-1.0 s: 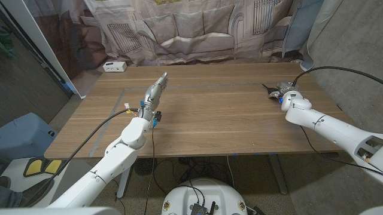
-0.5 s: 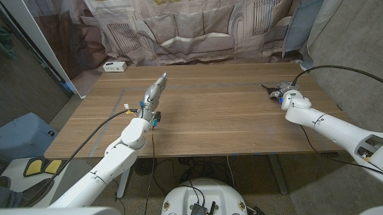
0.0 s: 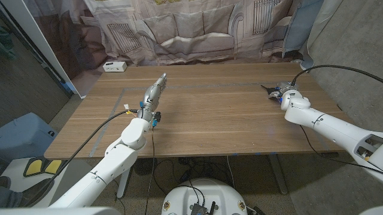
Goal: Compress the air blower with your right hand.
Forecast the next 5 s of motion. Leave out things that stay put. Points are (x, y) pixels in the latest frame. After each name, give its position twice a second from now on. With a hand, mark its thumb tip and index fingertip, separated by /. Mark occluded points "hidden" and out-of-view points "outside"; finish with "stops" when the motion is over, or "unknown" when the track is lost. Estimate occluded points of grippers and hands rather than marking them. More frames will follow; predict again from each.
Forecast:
left robot hand: (165, 74)/(166, 78) (165, 74)/(166, 78) (165, 74)/(166, 78) (165, 74)/(166, 77) (165, 73)/(166, 77) (165, 72)/(167, 76) (166, 71)/(168, 75) (168, 71)/(170, 75) (167, 68)/(168, 72) (165, 66)/(166, 70) (164, 65)/(166, 69)
right robot hand: (268, 97)/(276, 88) (267, 96)/(276, 87) (266, 93)/(276, 84) (263, 88)/(277, 81) (262, 83)/(276, 77) (263, 79)/(275, 74) (261, 73)/(273, 71) (261, 69)/(270, 69) (262, 66)/(268, 68) (263, 64)/(266, 69) (261, 63)/(258, 67)

